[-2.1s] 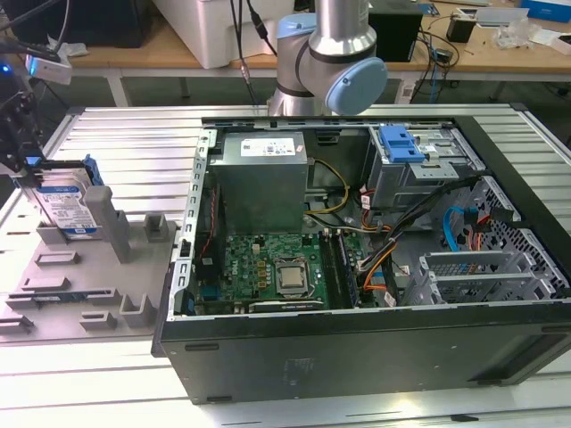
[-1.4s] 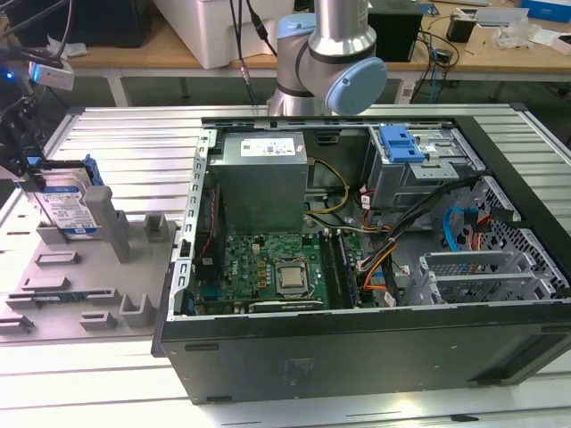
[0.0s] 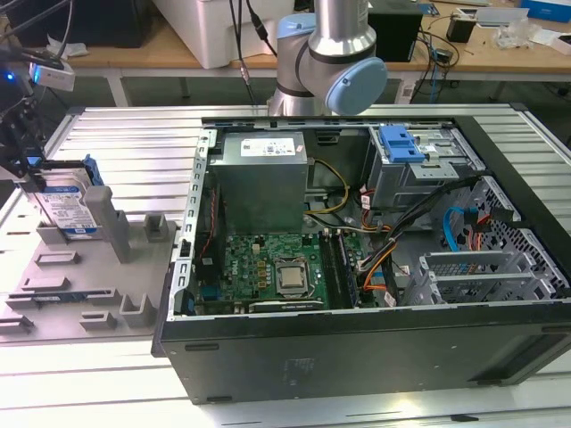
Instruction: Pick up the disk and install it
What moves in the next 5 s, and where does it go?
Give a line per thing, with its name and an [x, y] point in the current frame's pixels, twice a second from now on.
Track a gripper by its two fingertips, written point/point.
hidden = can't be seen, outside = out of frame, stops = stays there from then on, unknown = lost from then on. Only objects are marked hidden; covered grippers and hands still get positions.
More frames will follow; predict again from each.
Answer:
hard disk in blue caddy: [68, 200] [68, 199] [68, 199] [68, 199] [68, 199] [68, 199] [67, 197] [65, 194] [63, 191] [61, 187] [58, 184]
gripper: [43, 181]/[34, 197] [43, 181]/[34, 197] [43, 184]/[35, 196] [43, 184]/[36, 197] [43, 184]/[36, 197] [43, 184]/[36, 197] [42, 183]/[35, 195] [40, 179]/[32, 192] [36, 176]/[29, 188] [33, 172]/[25, 184] [29, 168]/[21, 181]

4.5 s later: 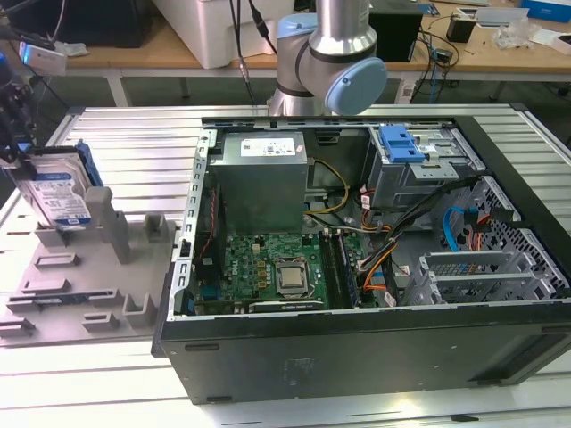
hard disk in blue caddy: [61, 187] [58, 184] [55, 180] [52, 177] [49, 173] [46, 166] [42, 160] [39, 153] [35, 145] [31, 139] [28, 133]
gripper: [33, 172]/[25, 184] [29, 168]/[21, 181] [27, 165]/[18, 177] [25, 162]/[16, 174] [21, 156]/[12, 168] [16, 147]/[6, 159] [11, 140]/[1, 152] [5, 130]/outside outside outside outside

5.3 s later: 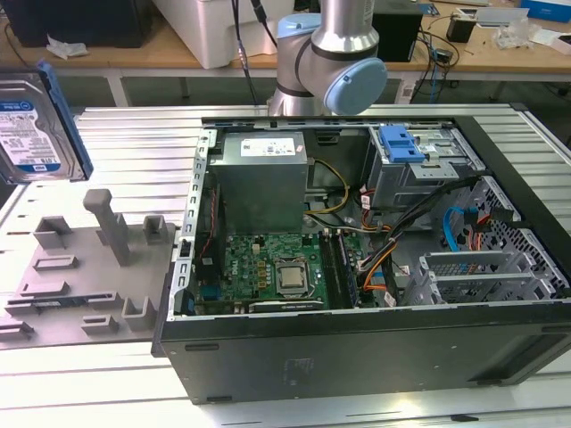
hard disk in blue caddy: [25, 128] [19, 117] [14, 104] [8, 90] [18, 87] [28, 84] [38, 81] [48, 78] [64, 84] [81, 89] [97, 94]
gripper: outside outside outside outside outside outside outside [2, 47]/outside [17, 51]/[5, 62] [34, 55]/[23, 67] [57, 61]/[46, 73]

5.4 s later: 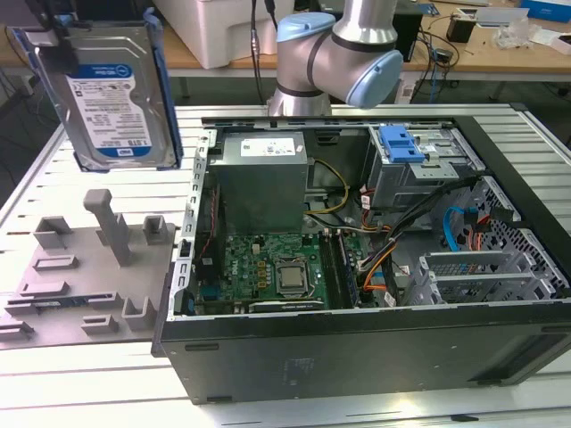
hard disk in blue caddy: [110, 98] [137, 106] [159, 112] [180, 117] [206, 123] [235, 130] [271, 138] [309, 145] [346, 153] [360, 156] [368, 158]
gripper: [70, 64]/[60, 77] [95, 70]/[86, 83] [121, 77]/[114, 91] [143, 82]/[137, 96] [167, 87]/[163, 102] [201, 93]/[199, 109] [230, 98]/[229, 115] [272, 105]/[275, 123] [309, 111]/[315, 130] [340, 116]/[348, 135] [341, 116]/[349, 135]

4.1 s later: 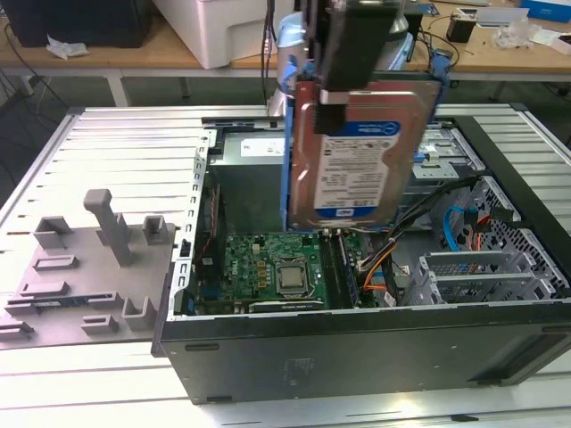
hard disk in blue caddy: [353, 155] [362, 157] [370, 158] [377, 160] [377, 160] [377, 160] [378, 160] [378, 160] [401, 162] [424, 164] [447, 166]
gripper: [318, 113]/[325, 131] [340, 116]/[348, 135] [342, 116]/[350, 135] [342, 116]/[351, 135] [343, 116]/[352, 135] [344, 116]/[352, 135] [344, 116]/[352, 135] [344, 116]/[352, 135] [353, 115]/[362, 134] [369, 117]/[379, 136] [403, 120]/[416, 139]

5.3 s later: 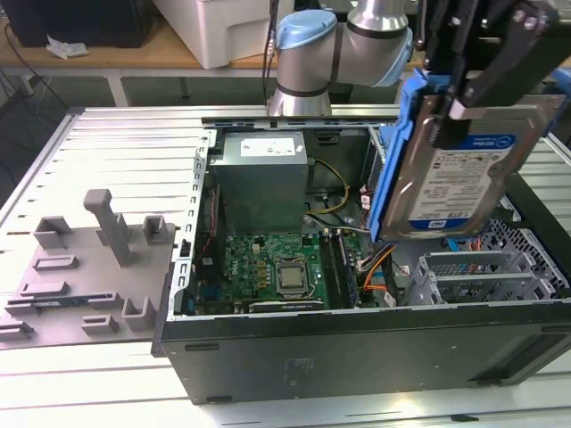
hard disk in blue caddy: [460, 168] [480, 169] [499, 170] [519, 171] [528, 171] [530, 171] [531, 171] [534, 171] [537, 172] [540, 173] [542, 173]
gripper: [424, 122]/[438, 142] [448, 125]/[464, 145] [470, 126]/[488, 147] [493, 126]/[512, 148] [503, 125]/[522, 147] [504, 125]/[524, 147] [504, 125]/[524, 147] [506, 126]/[526, 147] [511, 126]/[530, 148] [515, 128]/[534, 149] [515, 129]/[533, 151]

